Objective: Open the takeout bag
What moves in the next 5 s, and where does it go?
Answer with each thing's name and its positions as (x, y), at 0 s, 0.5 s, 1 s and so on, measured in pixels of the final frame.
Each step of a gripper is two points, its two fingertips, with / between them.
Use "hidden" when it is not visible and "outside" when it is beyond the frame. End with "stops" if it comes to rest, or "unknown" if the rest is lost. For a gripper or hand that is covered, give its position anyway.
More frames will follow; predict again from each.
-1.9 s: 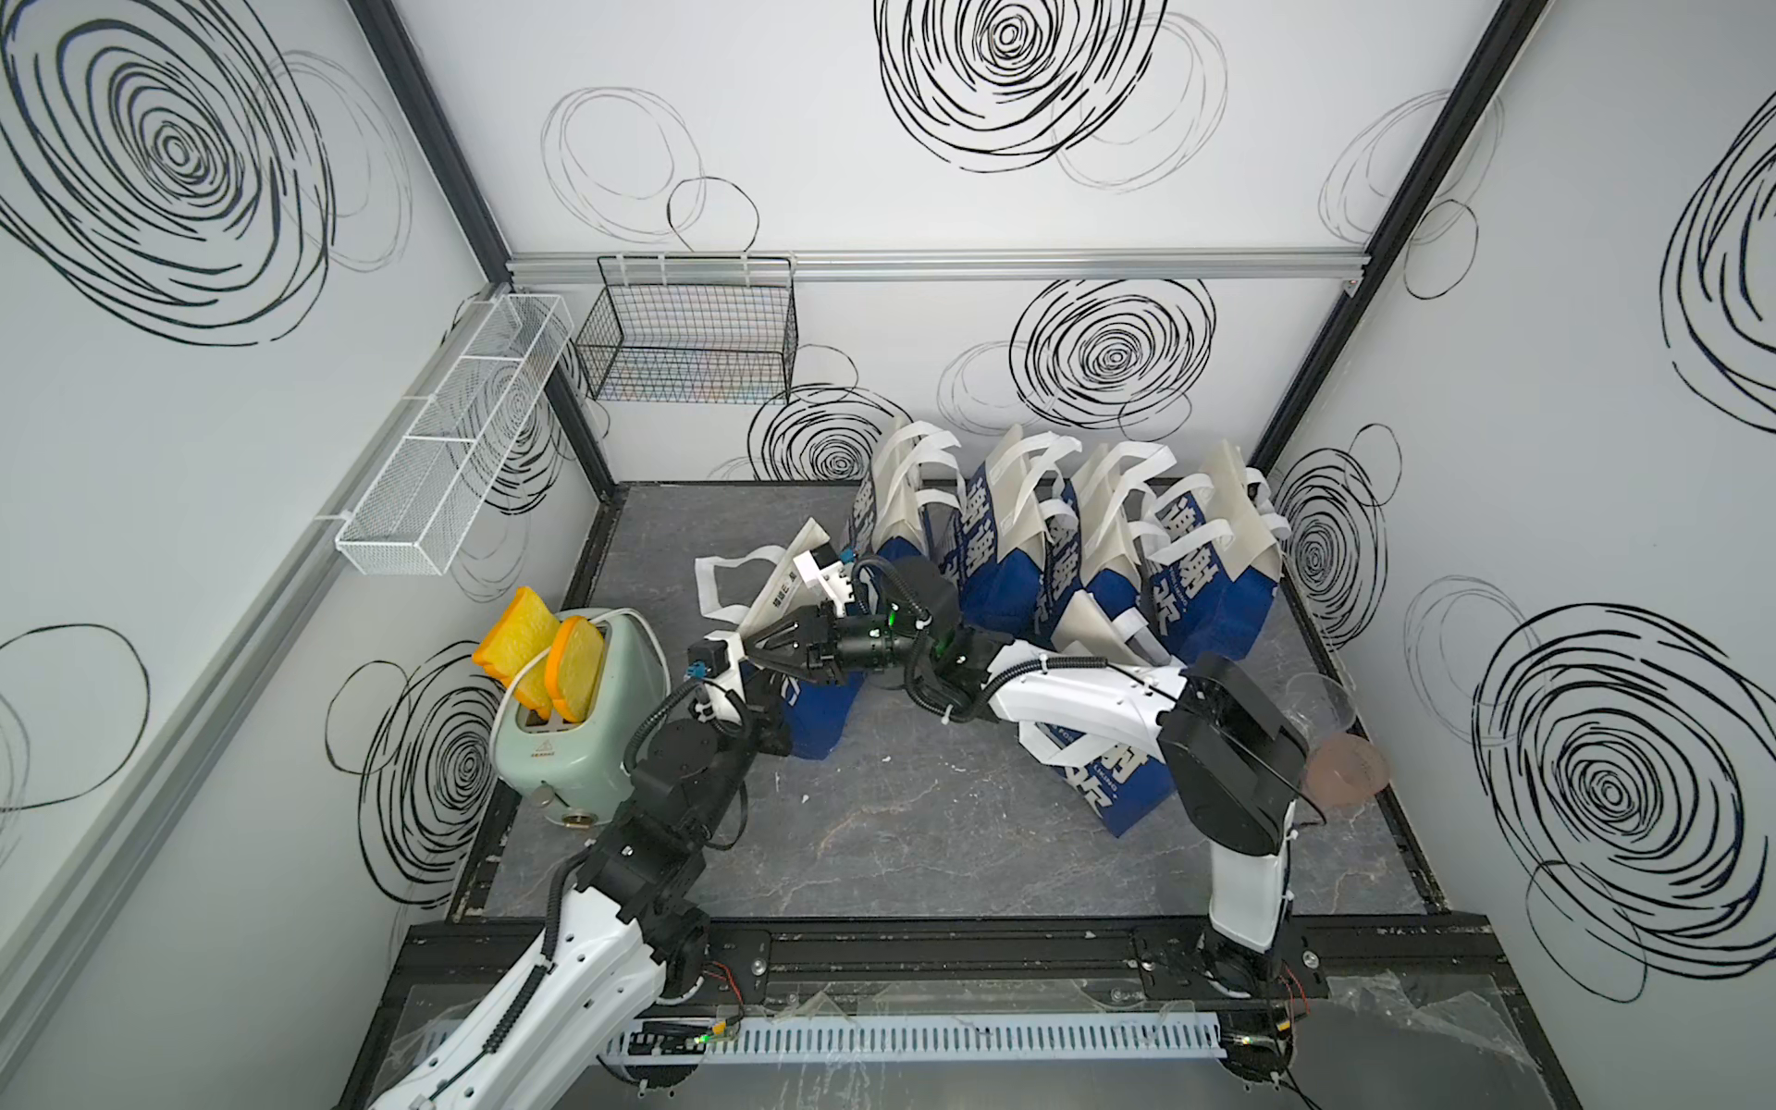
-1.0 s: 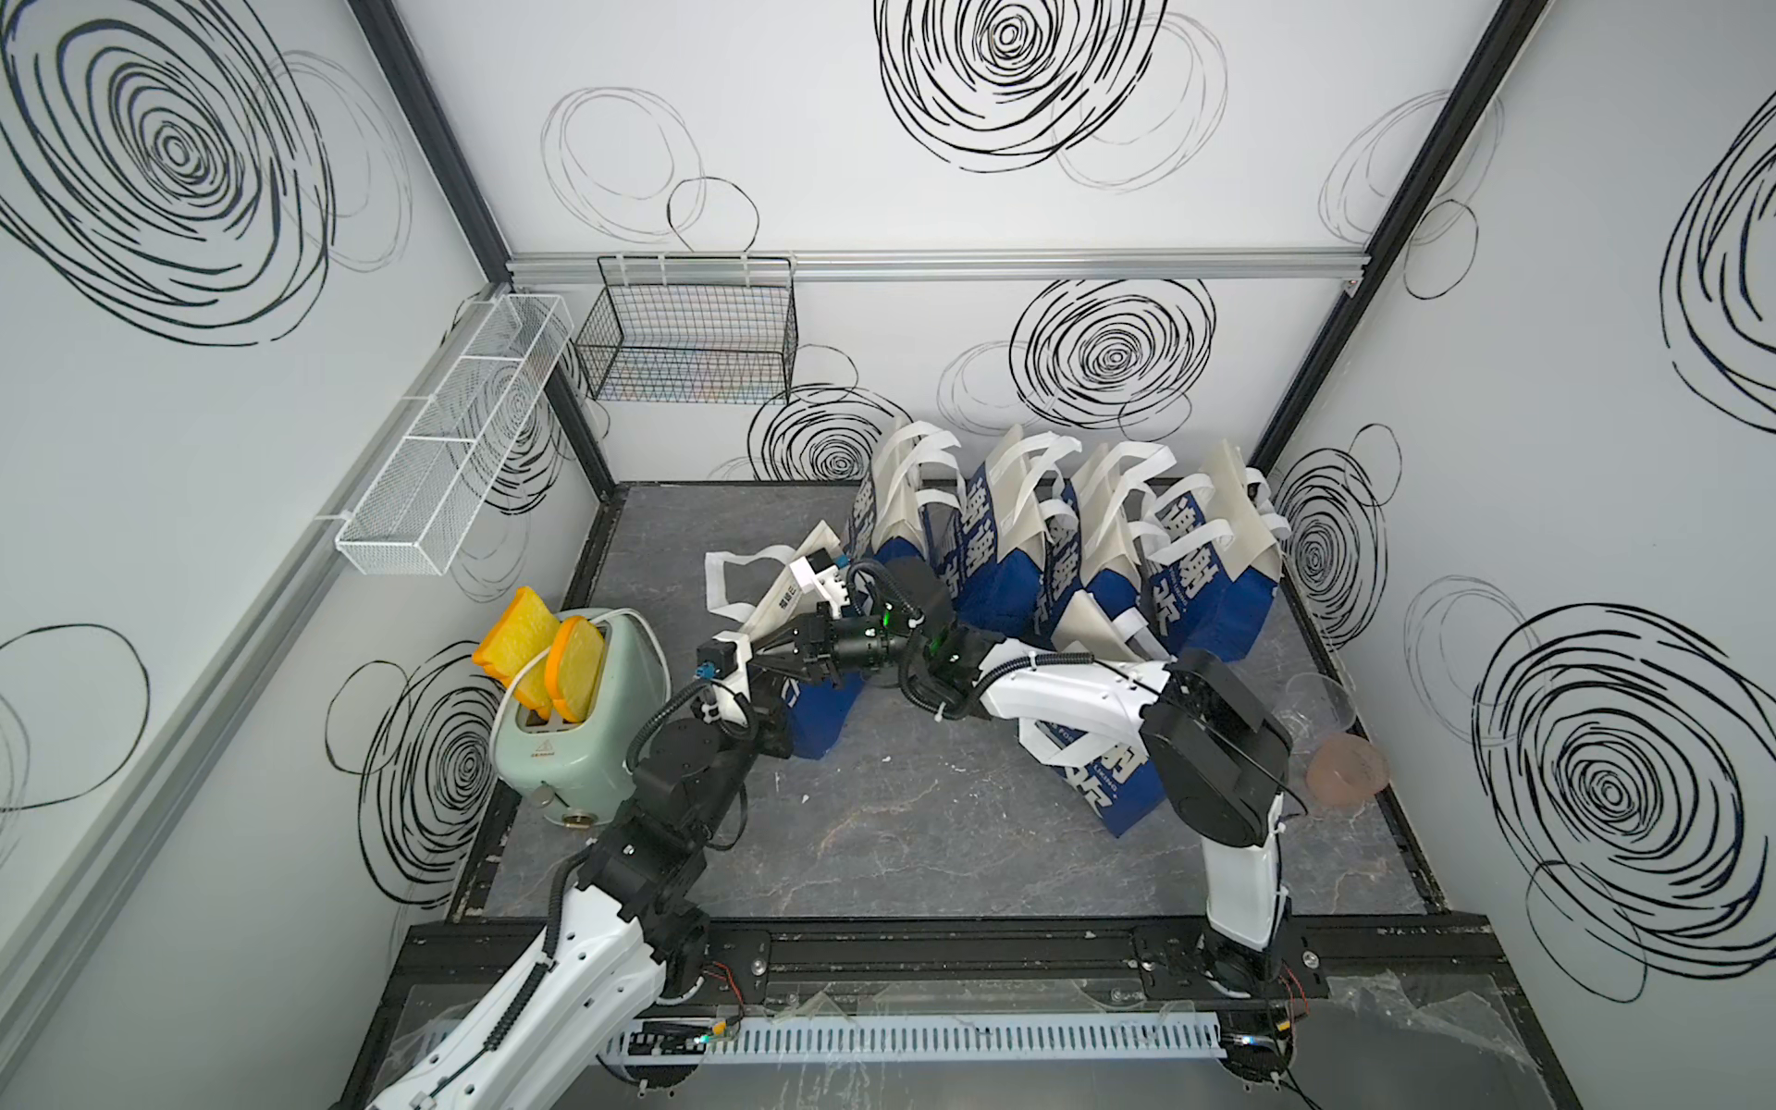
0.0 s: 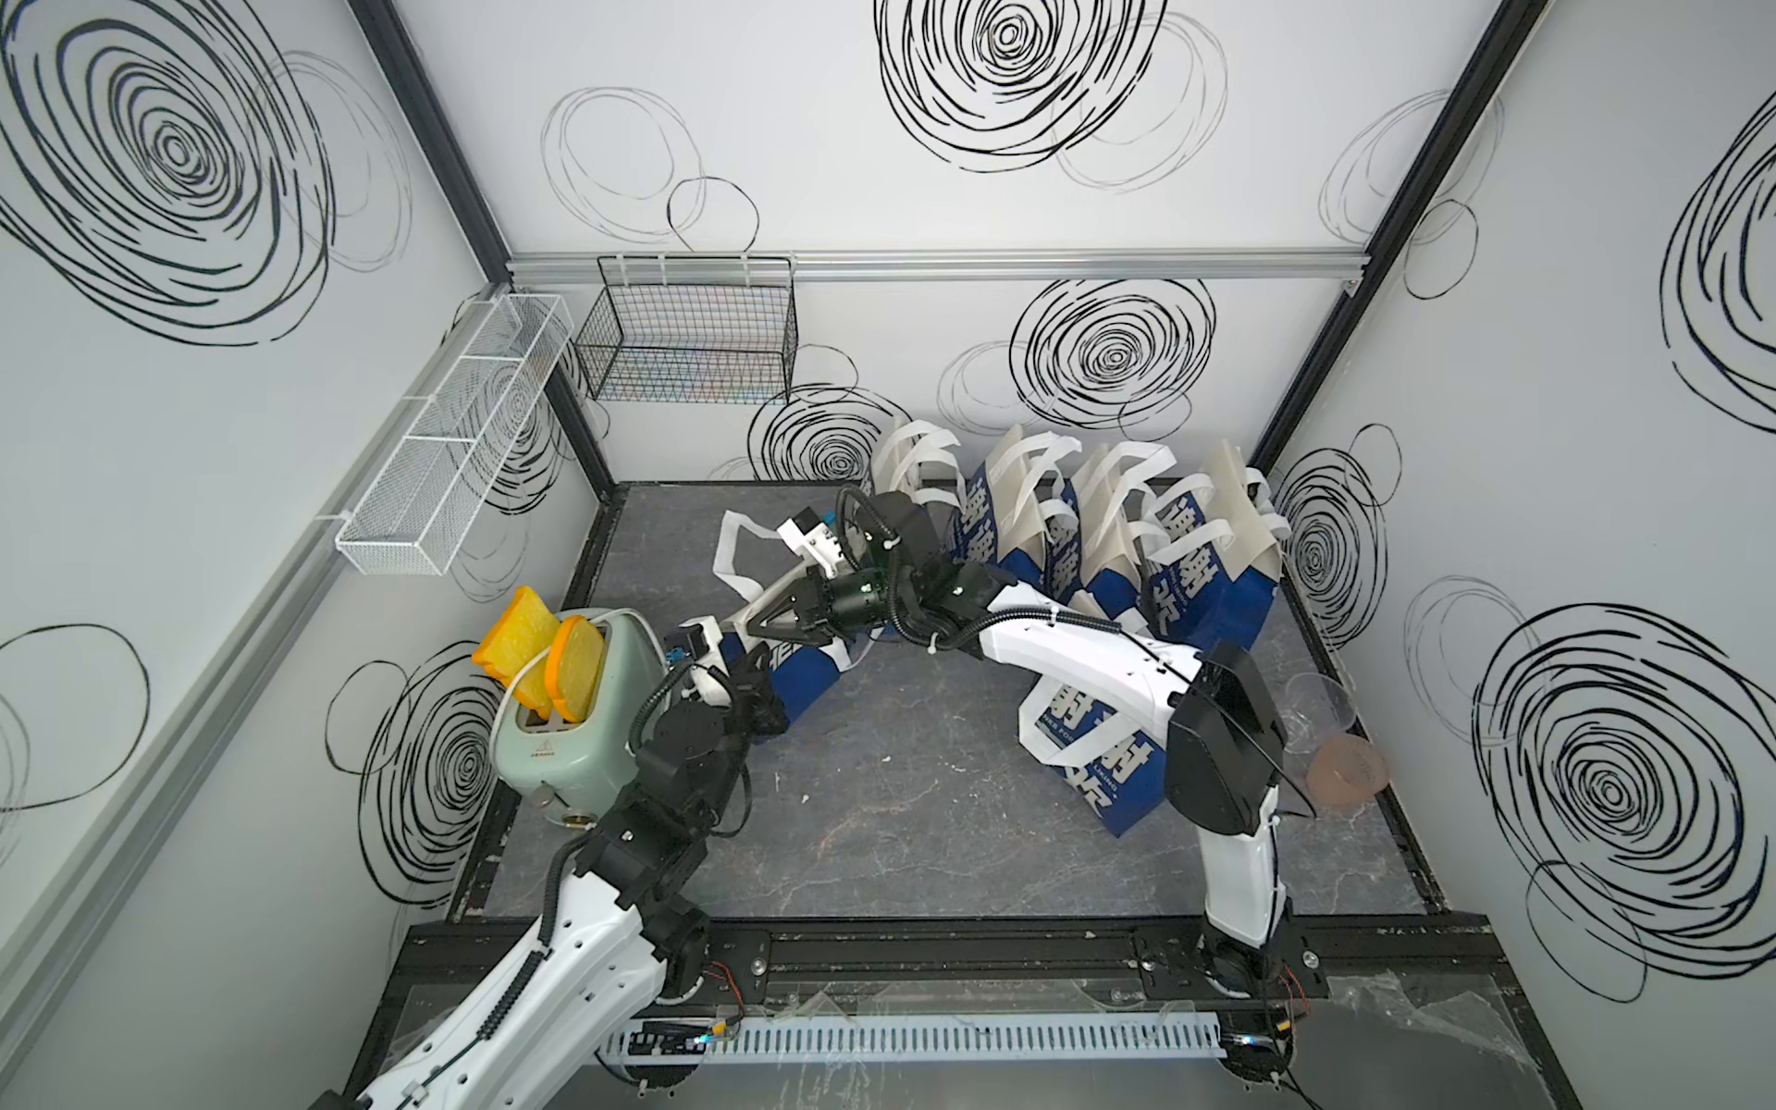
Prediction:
blue and white takeout bag: (794, 633) (789, 628) (783, 615) (774, 607) (760, 612) (758, 605) (760, 613) (780, 619) stops
right gripper: (749, 619)/(755, 630) (762, 592)/(767, 603) (773, 569)/(776, 580) (772, 557)/(775, 568) (794, 546)/(799, 557) (827, 536)/(833, 547) (816, 536)/(824, 549) (780, 561)/(799, 583) (771, 574)/(788, 613) stops

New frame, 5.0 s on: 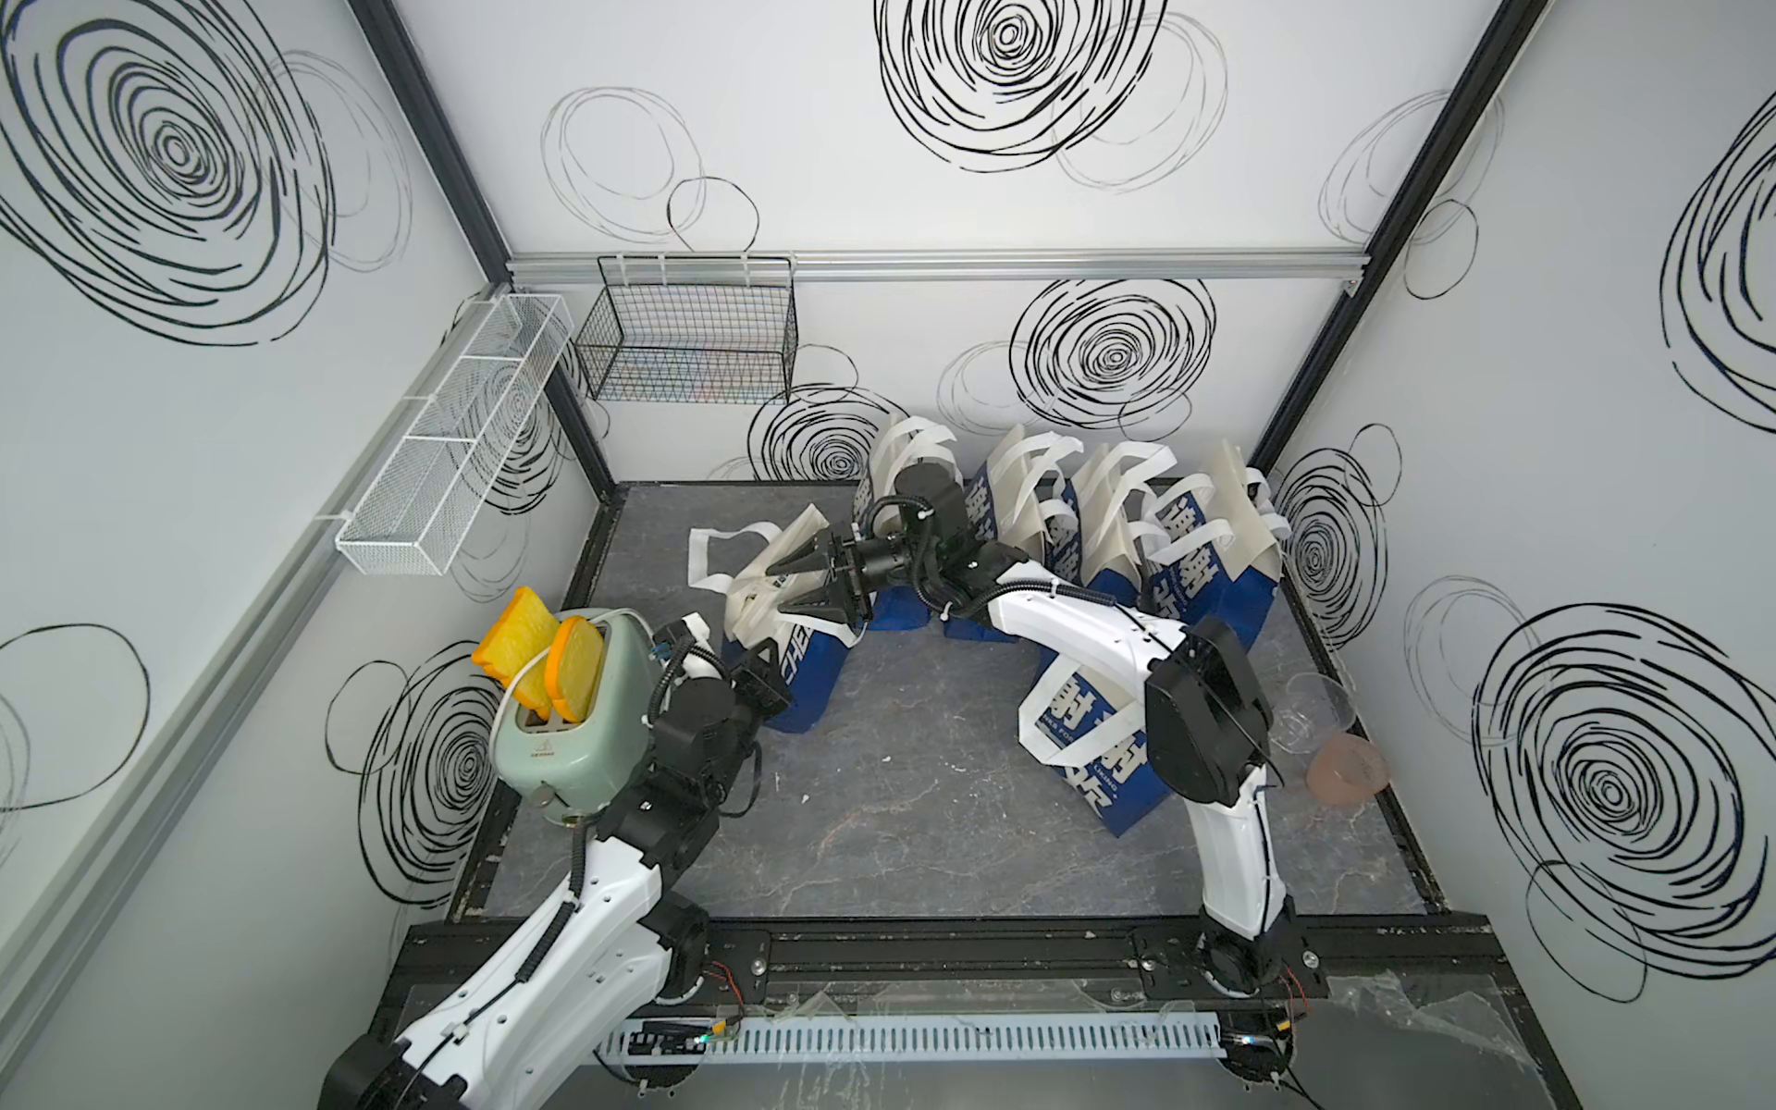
blue and white takeout bag: (788, 616) (788, 618) (788, 621) (788, 620) (786, 613) (796, 605) (799, 605) (805, 594) (821, 603) stops
left gripper: (741, 619)/(755, 624) (740, 620)/(754, 626) (739, 621)/(752, 627) (737, 619)/(751, 625) (734, 606)/(748, 612) (755, 580)/(769, 586) (758, 577)/(771, 583) (763, 574)/(777, 580) (775, 586)/(789, 592) (778, 577)/(792, 583) (779, 563)/(793, 569)
right gripper: (766, 569)/(777, 610) (762, 571)/(773, 610) (759, 574)/(770, 610) (758, 580)/(764, 597) (750, 578)/(756, 586) (763, 547)/(769, 555) (769, 549)/(774, 558) (771, 547)/(777, 555) (822, 459)/(828, 469) (824, 474)/(838, 489) (814, 514)/(838, 534)

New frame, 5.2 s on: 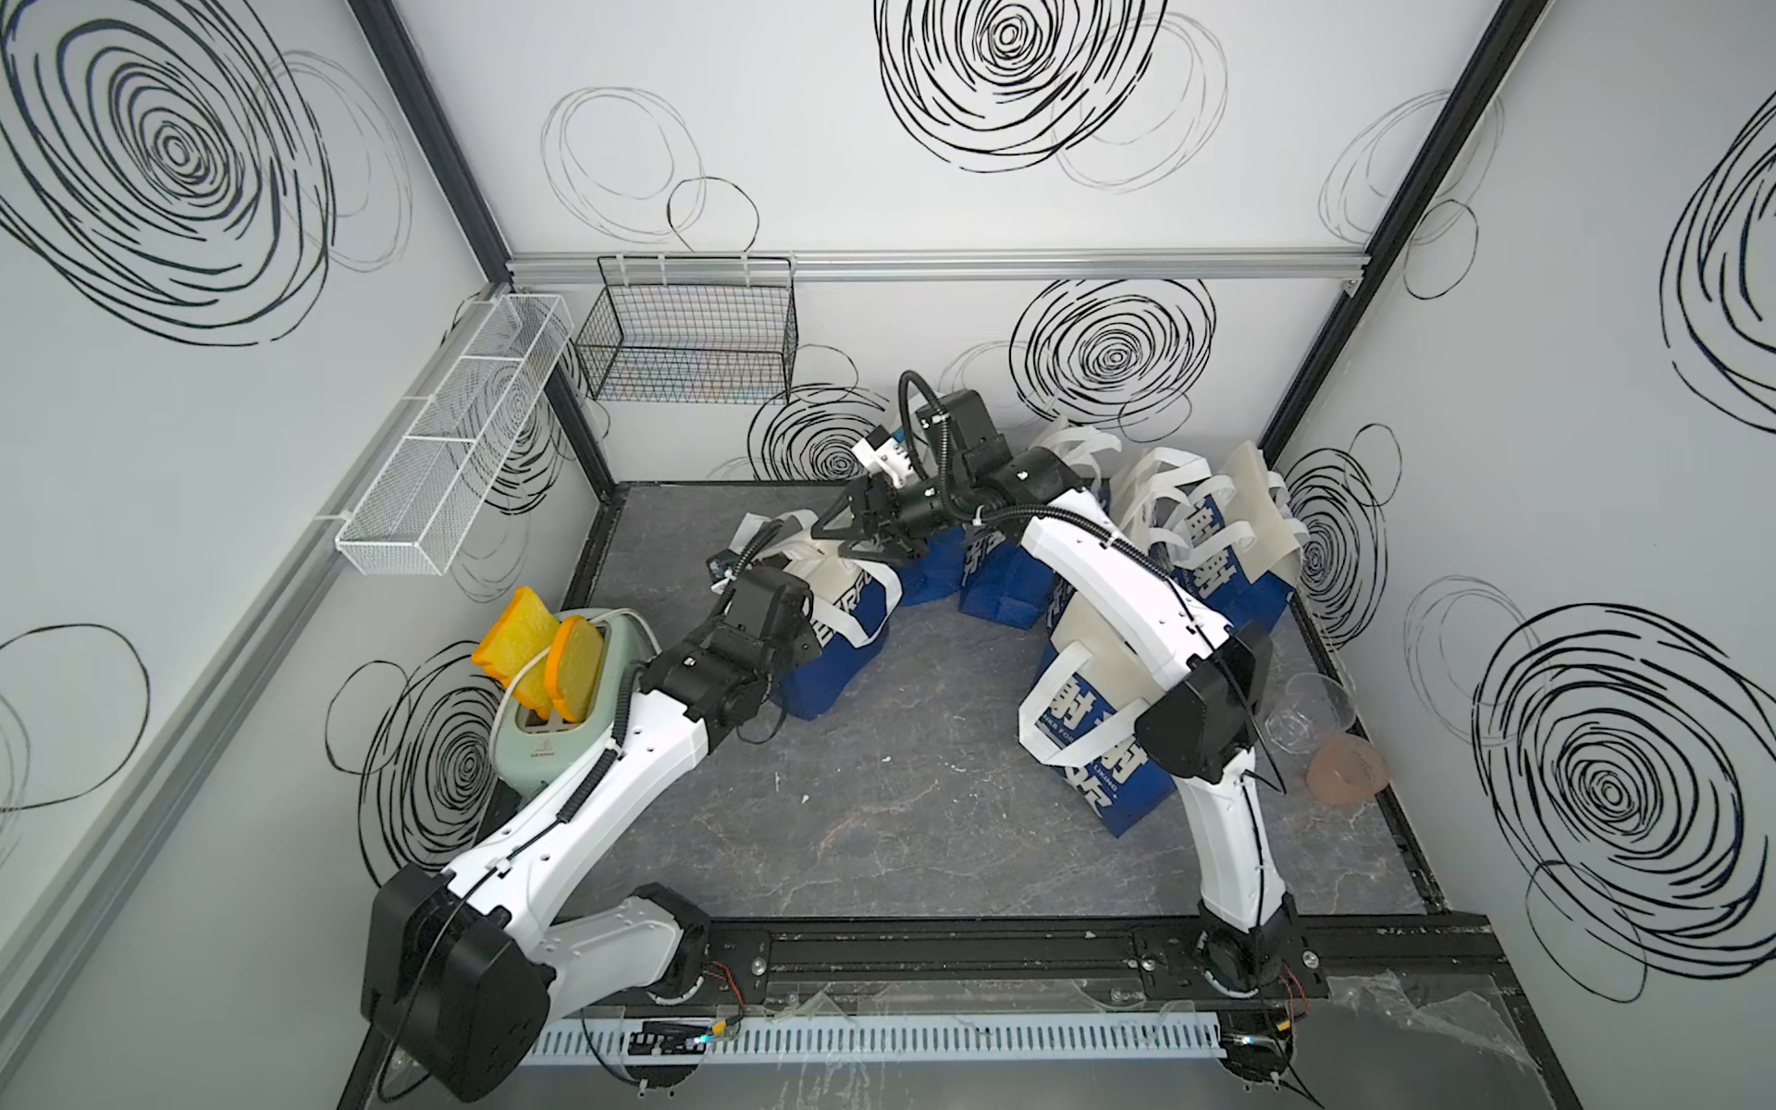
right gripper: (810, 530)/(838, 552) (808, 574)/(833, 602) (813, 522)/(833, 547) (835, 555)/(846, 572) (816, 574)/(838, 591) stops

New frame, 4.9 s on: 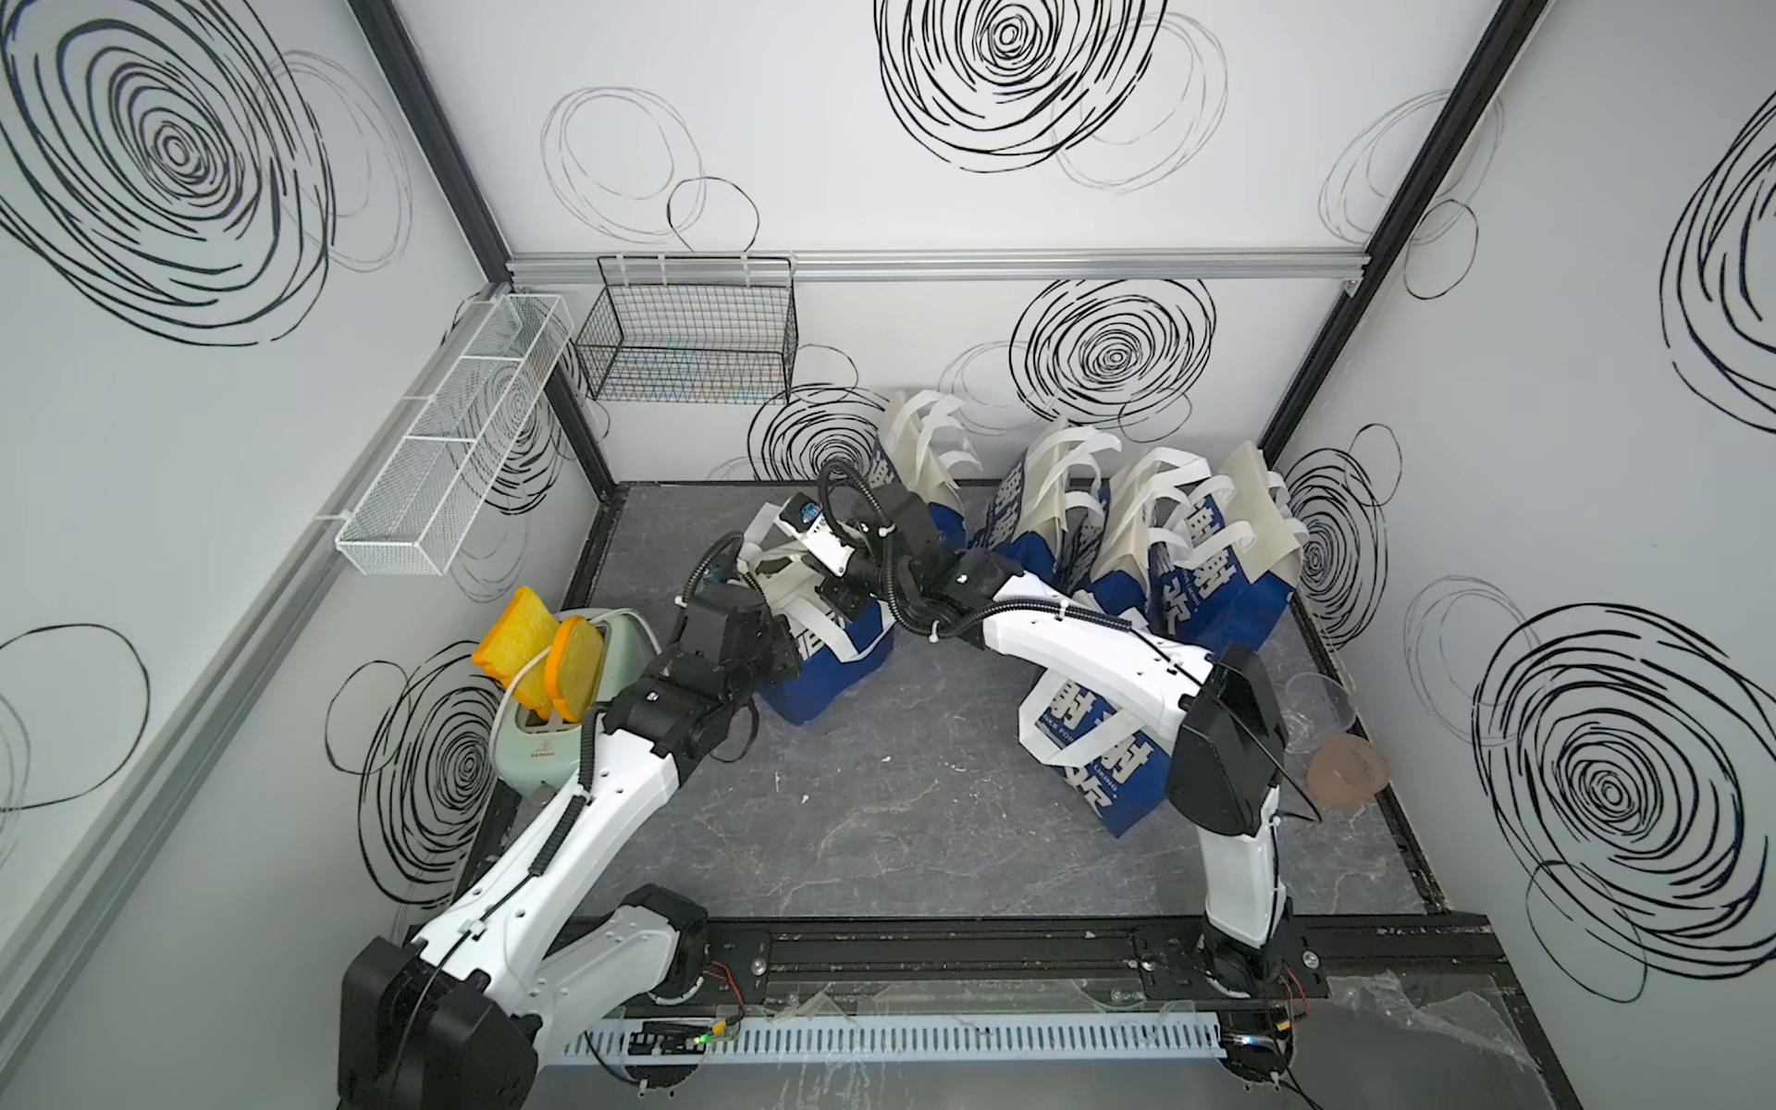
right gripper: (805, 574)/(827, 597) (807, 572)/(827, 592) (814, 559)/(833, 577) (823, 543)/(840, 560) (829, 535)/(846, 551) (828, 559)/(845, 575) (827, 583)/(844, 599) (824, 583)/(844, 602) (830, 597)/(846, 610) (828, 575)/(845, 590) (827, 554)/(844, 570)

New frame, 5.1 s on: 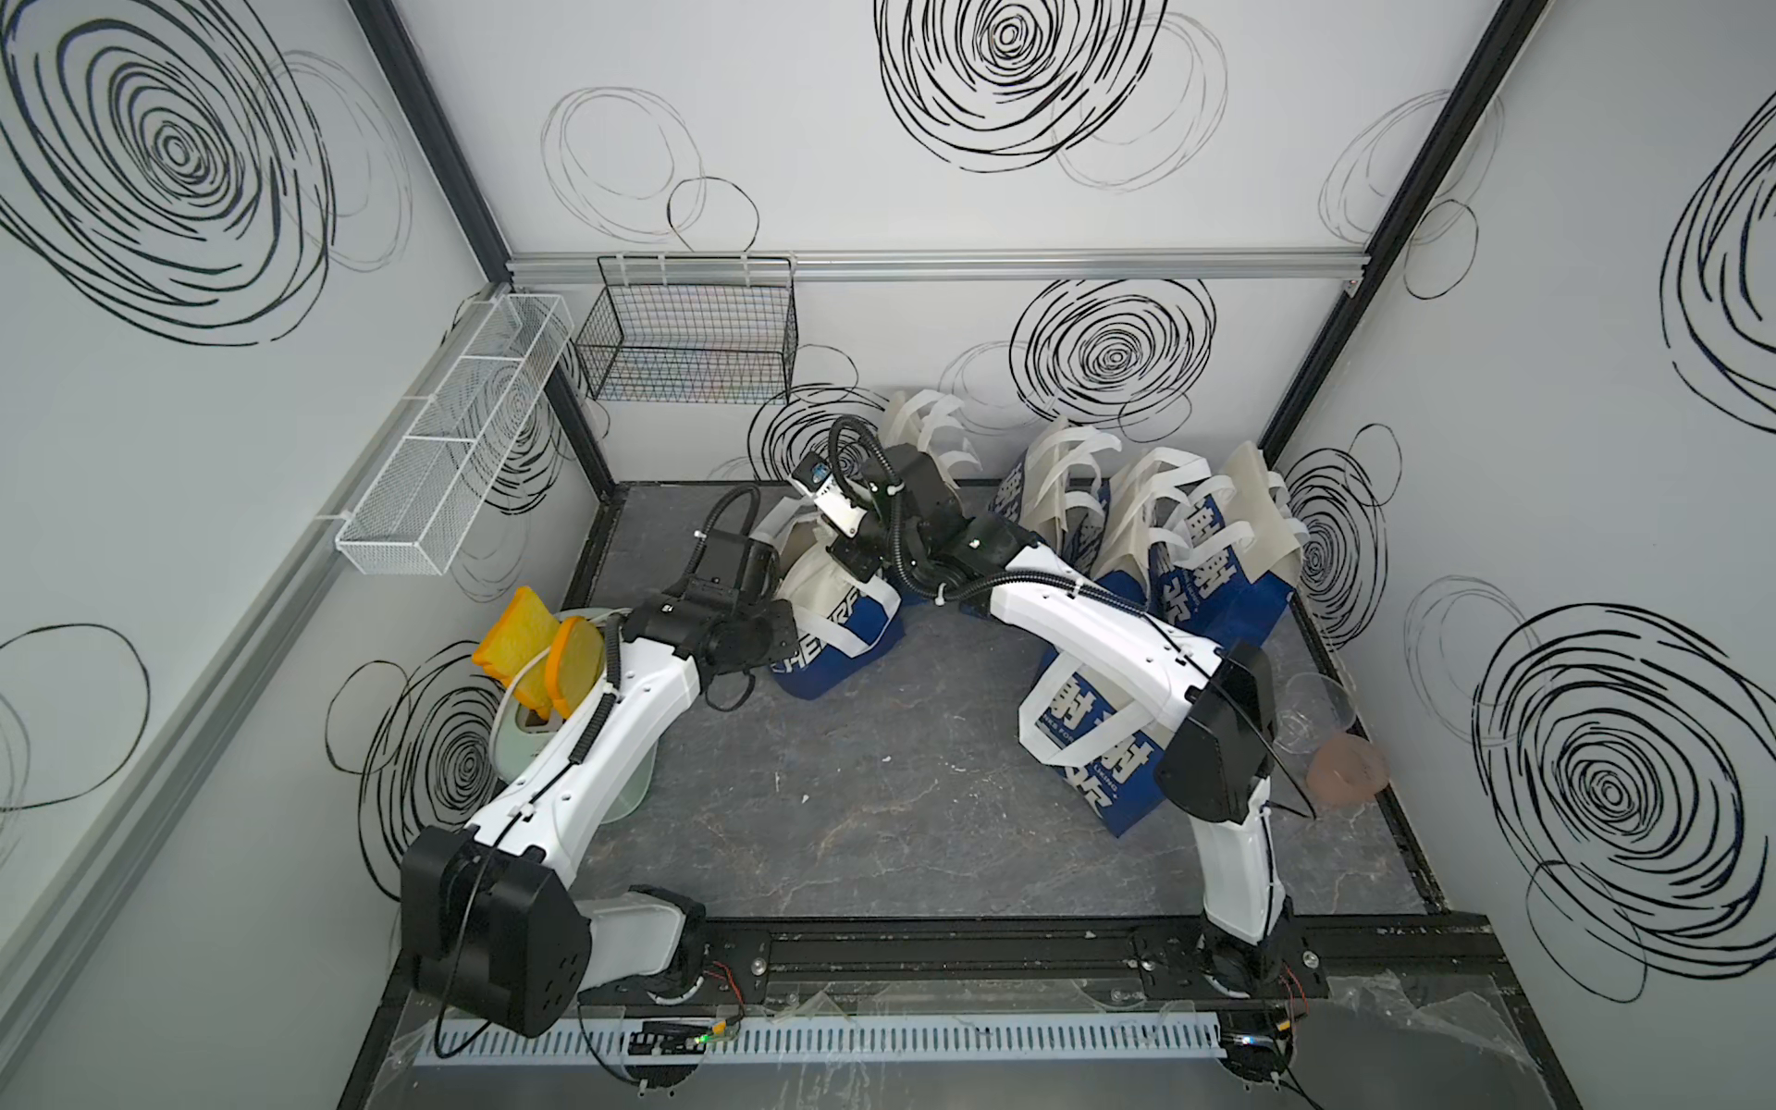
blue and white takeout bag: (830, 602) (812, 596) (793, 593) (777, 576) (767, 551) (760, 535) (752, 524) (741, 513) stops
left gripper: (771, 580)/(783, 586) (766, 593)/(777, 599) (737, 580)/(748, 586) (726, 547)/(738, 553) (735, 511)/(746, 517) (735, 497)/(746, 502) (726, 497)/(737, 503) (708, 502)/(724, 508) (716, 516)/(755, 526) (810, 514)/(841, 533) (905, 511)/(926, 541)
right gripper: (827, 549)/(844, 566) (842, 510)/(857, 528) (874, 512)/(892, 532) (918, 539)/(940, 561) (954, 572)/(980, 598) (968, 589)/(996, 617) (968, 594)/(996, 623) (968, 597)/(996, 627) (974, 593)/(1002, 623) (1004, 572)/(1030, 600) (1034, 552)/(1057, 578)

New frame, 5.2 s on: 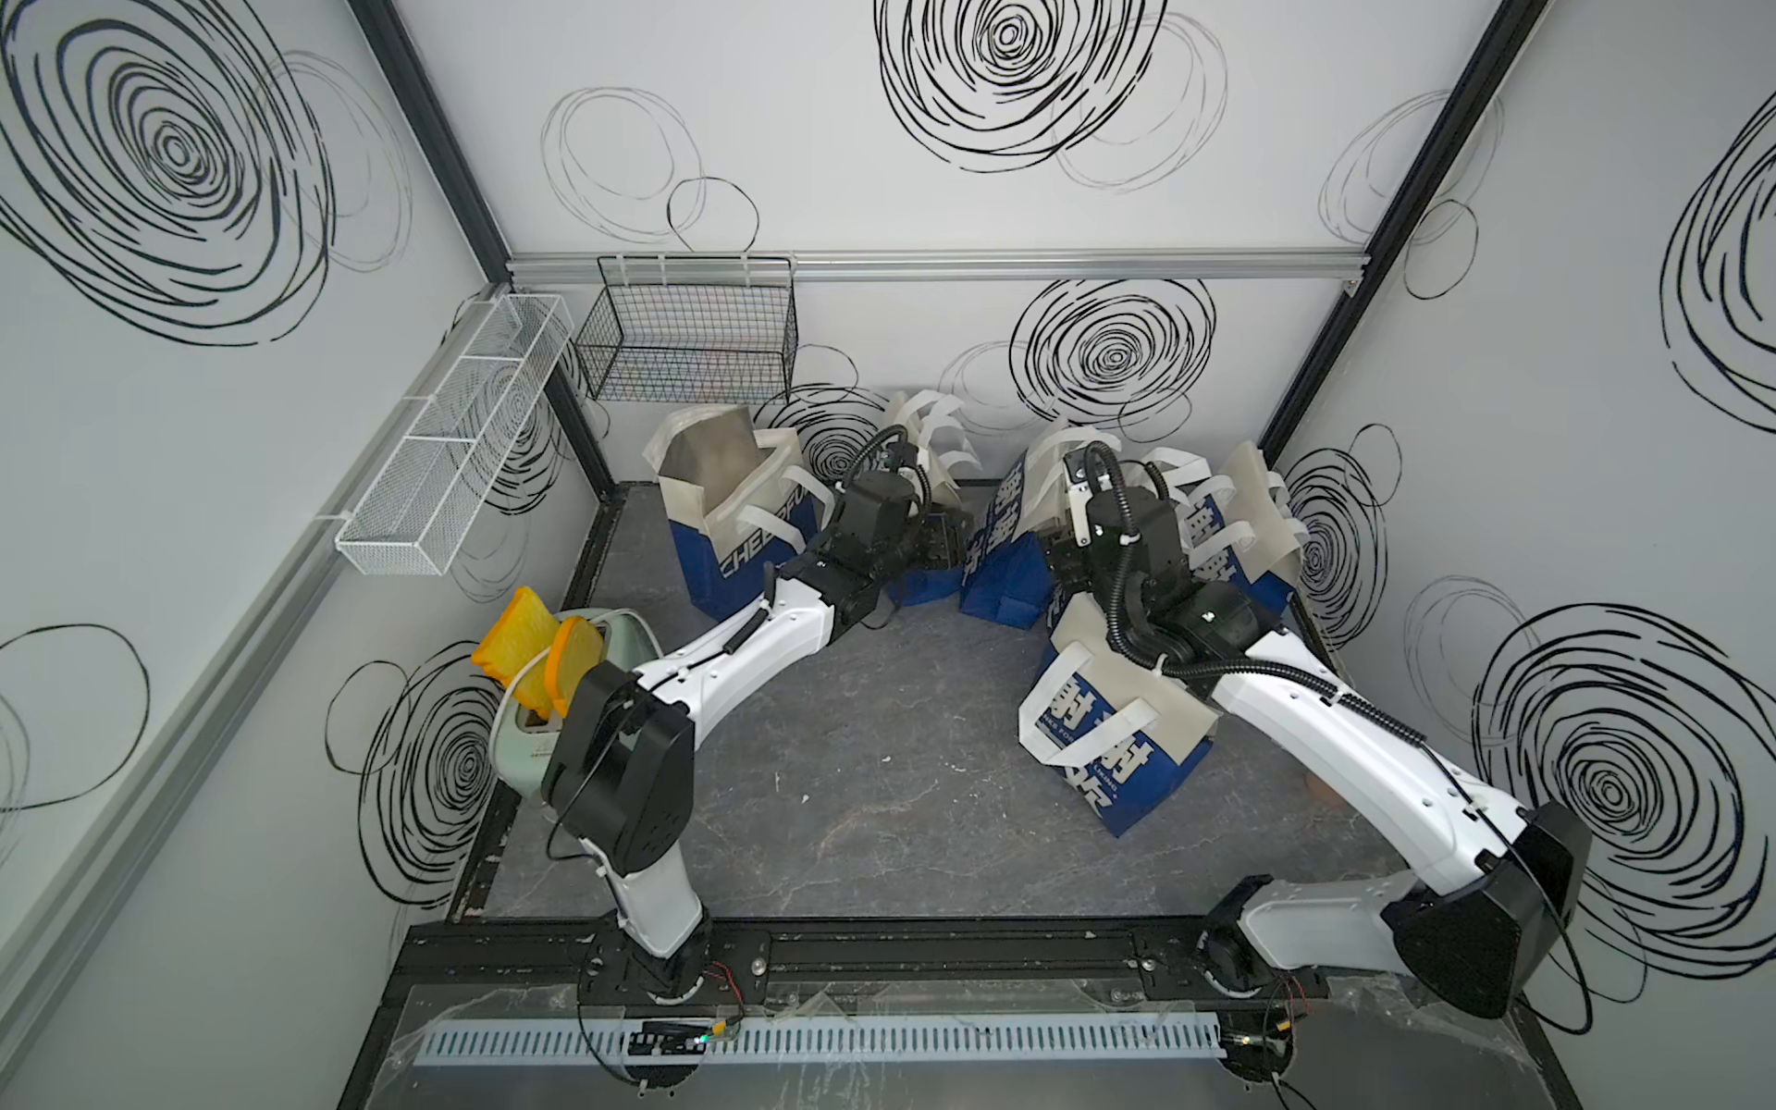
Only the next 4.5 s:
left gripper: (943, 511)/(960, 544) (920, 499)/(936, 528) (897, 492)/(915, 518) (899, 497)/(919, 520) (918, 507)/(940, 526) (933, 515)/(955, 532) (942, 521)/(964, 537) (931, 523)/(955, 541) (917, 526)/(941, 544) (905, 527)/(930, 547)
right gripper: (1046, 544)/(1068, 569) (1052, 538)/(1072, 565) (1055, 536)/(1074, 563) (1056, 539)/(1075, 568) (1059, 546)/(1078, 575) (1059, 558)/(1078, 588) (1055, 579)/(1075, 609) (1051, 590)/(1071, 620) (1047, 598)/(1068, 629) (1043, 605)/(1066, 635)

